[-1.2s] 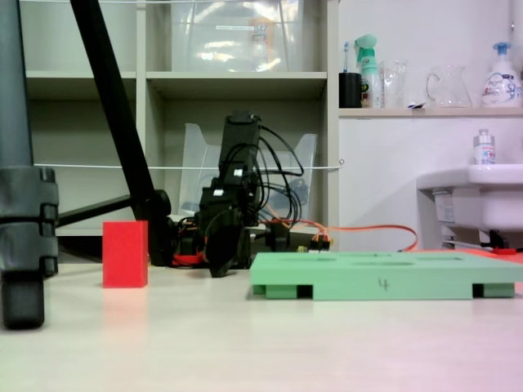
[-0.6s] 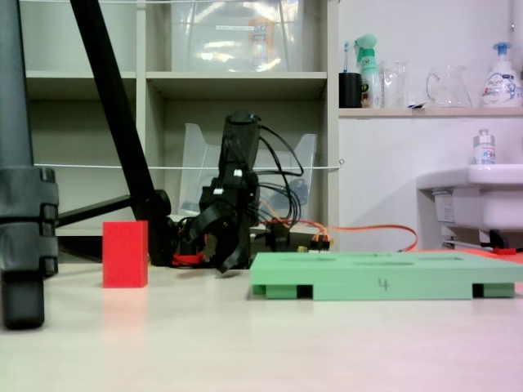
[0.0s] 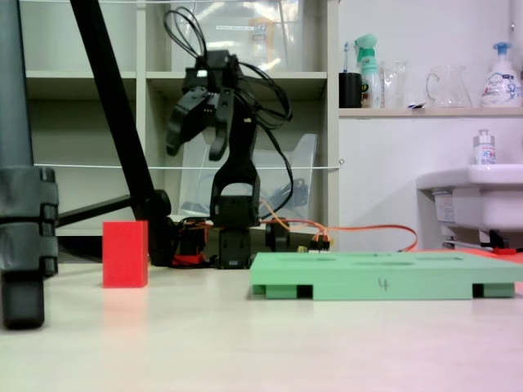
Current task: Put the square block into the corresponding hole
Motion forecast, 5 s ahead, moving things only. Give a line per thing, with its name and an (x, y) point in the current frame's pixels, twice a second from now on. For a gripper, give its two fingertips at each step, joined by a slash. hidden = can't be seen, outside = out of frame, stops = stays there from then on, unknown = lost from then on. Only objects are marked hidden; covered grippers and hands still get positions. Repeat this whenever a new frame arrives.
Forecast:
red square block: (125, 254) (125, 254) (126, 254) (135, 254) (147, 252) (167, 249) (260, 204) (363, 169) (418, 215) (435, 226) (440, 251)
black robot gripper: (172, 154)/(214, 159) (119, 197)/(186, 218) (102, 223)/(171, 246) (96, 242)/(165, 264) (122, 242)/(171, 247) (146, 244)/(194, 248) (237, 202)/(286, 200) (337, 171)/(386, 162) (392, 217)/(441, 206) (406, 229)/(458, 217) (404, 257)/(473, 247)

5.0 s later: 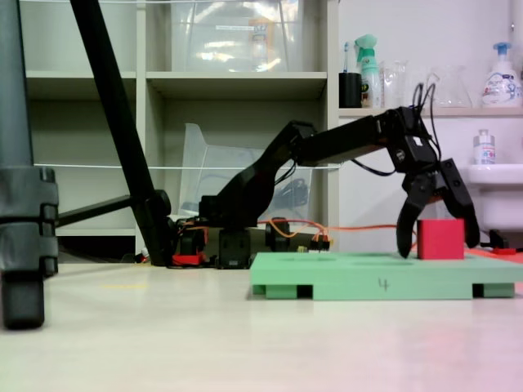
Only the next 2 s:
black robot gripper: (404, 257)/(473, 247) (385, 146)/(410, 146) (310, 140)/(315, 144) (244, 221)/(247, 225) (231, 267)/(233, 270)

